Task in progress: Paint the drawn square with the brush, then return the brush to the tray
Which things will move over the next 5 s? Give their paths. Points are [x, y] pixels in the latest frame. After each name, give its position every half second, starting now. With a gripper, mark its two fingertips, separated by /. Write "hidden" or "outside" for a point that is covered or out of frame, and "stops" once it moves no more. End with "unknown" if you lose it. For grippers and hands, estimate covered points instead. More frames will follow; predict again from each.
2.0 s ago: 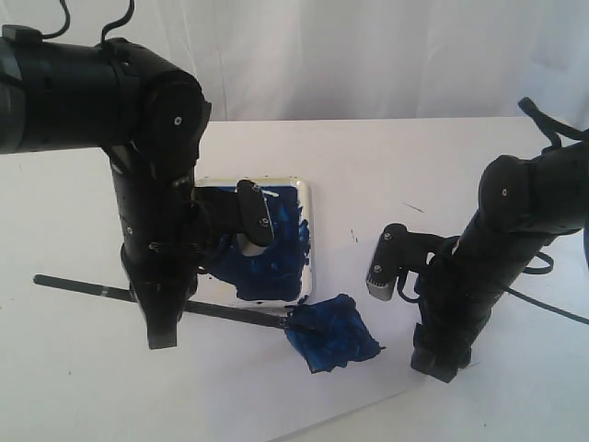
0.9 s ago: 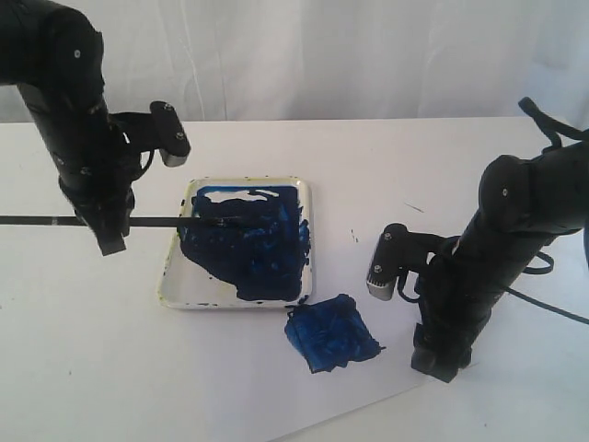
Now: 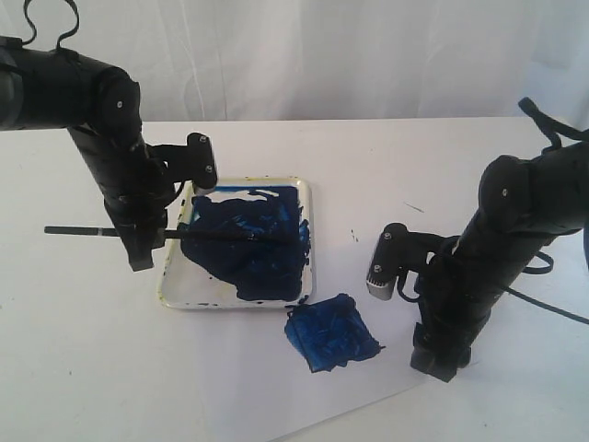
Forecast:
long black paintbrush: [171, 235] [173, 236] [174, 238] [174, 248] [176, 265] [178, 274] stops
robot's left gripper: [153, 234]/[155, 246] [155, 235]/[157, 248] [156, 238]/[158, 250] [153, 254]/[154, 267] [152, 269]/[153, 281] [145, 262]/[146, 283] [144, 220]/[149, 241] [142, 212]/[144, 215] [102, 202]/[105, 203] [53, 219]/[56, 218] [14, 230]/[18, 229]
robot's right gripper: [430, 337]/[447, 298] [430, 337]/[447, 298] [430, 337]/[447, 298] [430, 337]/[447, 298] [430, 337]/[447, 298] [430, 337]/[447, 298] [426, 290]/[445, 251] [422, 262]/[457, 233] [447, 229]/[459, 224] [507, 218]/[507, 218] [548, 225]/[548, 225]

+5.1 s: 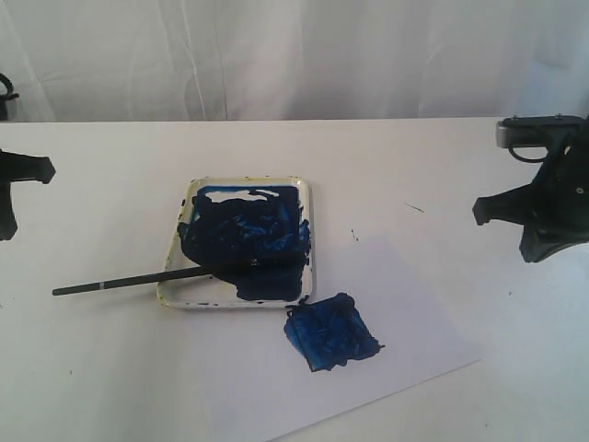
robot's left gripper: [3, 234]/[7, 233] outside outside outside outside outside outside outside outside stops
robot's right gripper: [553, 238]/[553, 238] [574, 239]/[574, 239] outside outside outside outside outside outside outside stops

